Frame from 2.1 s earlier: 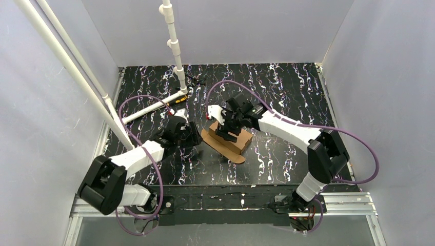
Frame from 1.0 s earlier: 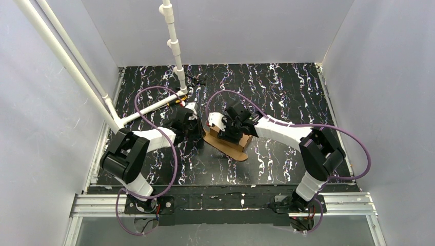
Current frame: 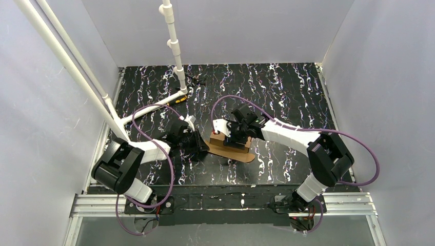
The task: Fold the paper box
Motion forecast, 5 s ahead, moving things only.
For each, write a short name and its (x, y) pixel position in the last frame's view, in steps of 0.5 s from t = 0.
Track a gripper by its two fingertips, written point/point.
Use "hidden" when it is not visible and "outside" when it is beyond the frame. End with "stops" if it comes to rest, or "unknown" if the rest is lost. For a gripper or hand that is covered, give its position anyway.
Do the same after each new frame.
robot's right gripper: (233, 147)/(234, 134) (226, 141)/(227, 127) (224, 143)/(226, 130) stops

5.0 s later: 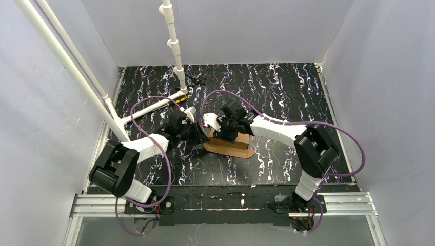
robot's left gripper: (209, 140)/(210, 140) (200, 144)/(205, 143) (201, 148)/(205, 147) (205, 147)/(206, 147) (206, 147)/(206, 146) stops

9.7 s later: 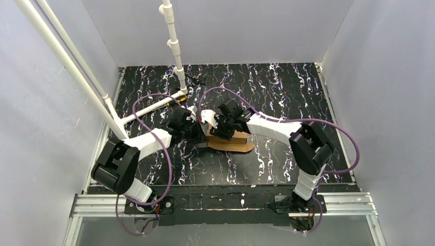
robot's left gripper: (208, 140)/(209, 140) (208, 138)/(209, 138) (204, 136)/(207, 135) (205, 150)/(205, 150) (209, 152)/(209, 151) (208, 147)/(209, 146) (208, 146)/(209, 145) (208, 145)/(209, 144) (204, 150)/(206, 149) (194, 148)/(202, 146) (195, 139)/(209, 135)
robot's right gripper: (221, 138)/(223, 129) (221, 138)/(223, 129) (221, 138)/(223, 129) (220, 138)/(222, 129) (220, 138)/(222, 129) (220, 138)/(222, 129) (220, 138)/(222, 129) (220, 138)/(222, 129) (221, 139)/(222, 129) (225, 146)/(226, 133) (244, 129)/(249, 119)

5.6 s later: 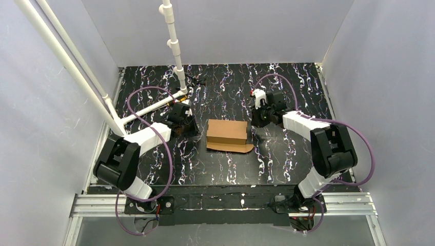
brown cardboard box: (228, 136) (226, 138) (223, 140) (221, 142) stops
robot's left gripper: (199, 133)/(200, 133) (204, 136)/(205, 136) (200, 149)/(201, 149) (194, 146)/(197, 146) (188, 131)/(205, 131) (194, 124)/(210, 127) (196, 125)/(211, 128) (198, 133)/(212, 134) (199, 139)/(213, 137) (200, 143)/(213, 138) (200, 143)/(212, 137)
robot's right gripper: (252, 123)/(253, 123) (246, 127)/(247, 126) (235, 126)/(239, 122) (241, 122)/(249, 113) (250, 133)/(259, 127) (248, 136)/(254, 135) (246, 139)/(250, 139) (245, 141)/(248, 141) (245, 139)/(246, 139) (243, 137)/(244, 137) (244, 142)/(245, 141)

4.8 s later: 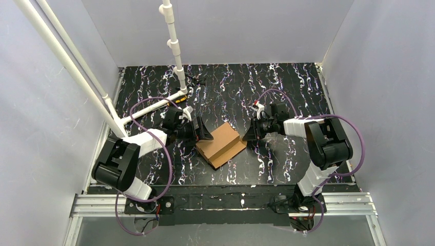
robot's left gripper: (200, 143)/(213, 138) (200, 143)/(212, 138) (200, 144)/(213, 138) (202, 141)/(215, 135) (205, 141)/(216, 137) (206, 141)/(215, 137) (208, 140)/(215, 137) (209, 140)/(216, 137) stops

